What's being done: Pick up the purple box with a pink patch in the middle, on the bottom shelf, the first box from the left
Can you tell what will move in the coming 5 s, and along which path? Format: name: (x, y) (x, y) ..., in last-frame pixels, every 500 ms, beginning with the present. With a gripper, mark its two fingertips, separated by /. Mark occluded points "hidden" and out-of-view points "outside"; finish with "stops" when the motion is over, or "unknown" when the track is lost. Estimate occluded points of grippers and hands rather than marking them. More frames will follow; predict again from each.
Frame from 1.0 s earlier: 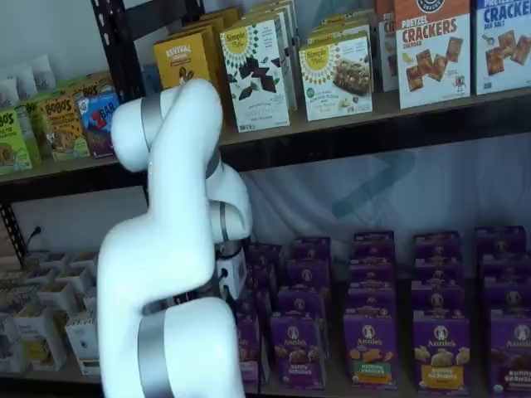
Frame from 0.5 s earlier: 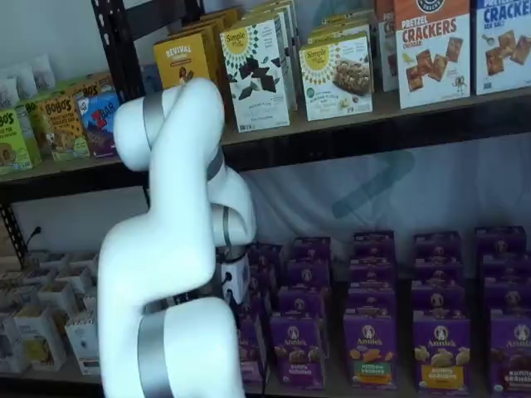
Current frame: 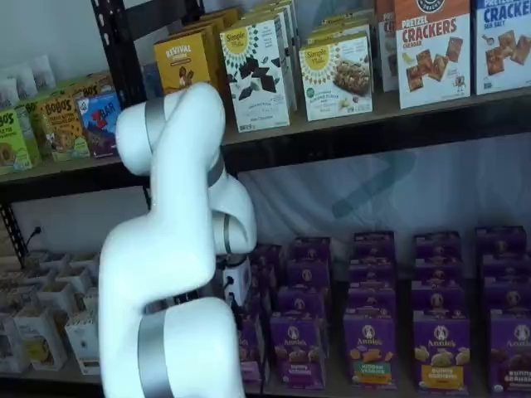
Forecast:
gripper: (238, 326)/(247, 300) (240, 327)/(249, 301) (242, 329)/(250, 304) (242, 332)/(250, 306) (243, 335)/(251, 310) (242, 336)/(251, 311) (242, 339)/(251, 315) (243, 341)/(251, 317) (244, 340)/(250, 321) stops

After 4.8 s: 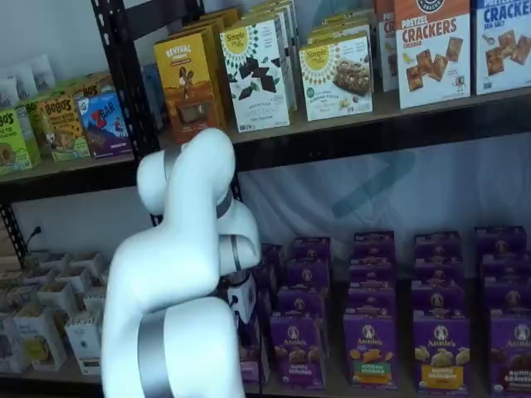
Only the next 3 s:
gripper: (246, 339)/(252, 322) (246, 338)/(251, 324) (246, 338)/(250, 325) (247, 337)/(249, 329) (245, 338)/(248, 330) stops

